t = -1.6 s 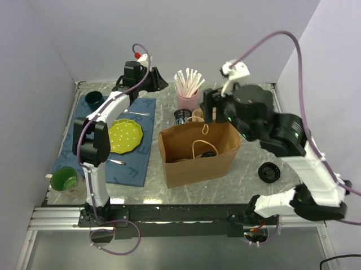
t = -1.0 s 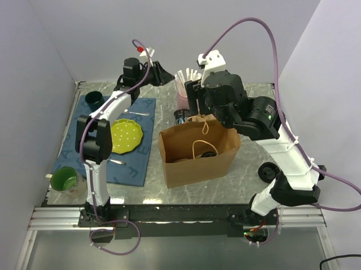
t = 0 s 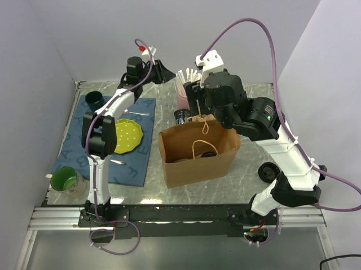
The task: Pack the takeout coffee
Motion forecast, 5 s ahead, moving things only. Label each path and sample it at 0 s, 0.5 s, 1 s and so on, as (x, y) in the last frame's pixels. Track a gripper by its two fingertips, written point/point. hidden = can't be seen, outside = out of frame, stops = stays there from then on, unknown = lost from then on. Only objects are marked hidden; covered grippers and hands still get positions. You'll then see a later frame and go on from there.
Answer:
white wrapped straw: (182, 92) (182, 92) (182, 89) (184, 78) (182, 66) (181, 80) (177, 100) (177, 131) hidden hidden hidden
robot's left gripper: (172, 75)/(175, 75) (174, 78)/(175, 78) (175, 74)/(175, 74) (176, 57)/(176, 57) (170, 38)/(170, 38) (164, 42)/(164, 42) (158, 69)/(158, 69) (166, 88)/(166, 88) (162, 78)/(168, 80) (152, 79)/(165, 79) (158, 100)/(169, 100)
robot's right gripper: (191, 98)/(211, 91) (191, 99)/(211, 91) (191, 102)/(211, 94) (197, 98)/(218, 89) (210, 102)/(231, 94) (224, 113)/(244, 107) (230, 115)/(251, 109) (230, 118)/(250, 111) (232, 122)/(252, 116) (234, 127)/(254, 124) (220, 118)/(242, 115)

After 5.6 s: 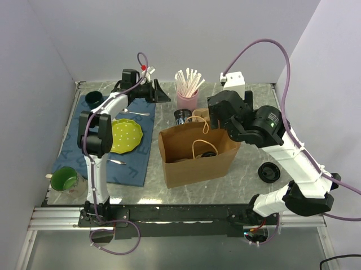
black coffee cup: (183, 119) (183, 119) (183, 119) (183, 119) (183, 118) (181, 116) (175, 113) (167, 110) (160, 108) (161, 113) (162, 116)
robot's left gripper: (166, 101)/(171, 101) (171, 106)/(174, 106) (176, 108)/(178, 108) (177, 110)/(179, 110) (178, 113)/(179, 113) (178, 114)/(178, 114) (174, 109)/(174, 109) (175, 103)/(175, 103) (167, 108)/(168, 108) (170, 116)/(170, 117) (167, 108)/(176, 114)
robot's right gripper: (218, 115)/(240, 112) (221, 115)/(243, 111) (221, 113)/(243, 109) (219, 113)/(242, 110) (219, 114)/(241, 110) (221, 118)/(243, 114) (227, 119)/(249, 114) (234, 120)/(256, 114) stops

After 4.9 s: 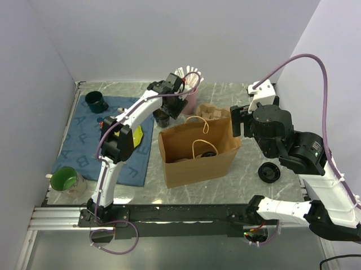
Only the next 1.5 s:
robot's left gripper: (167, 113)/(175, 119) (163, 86)/(182, 90) (141, 102)/(156, 108) (135, 132)/(147, 137)
robot's right gripper: (235, 117)/(259, 112) (225, 125)/(249, 119) (225, 131)/(246, 129) (231, 145)/(250, 143)

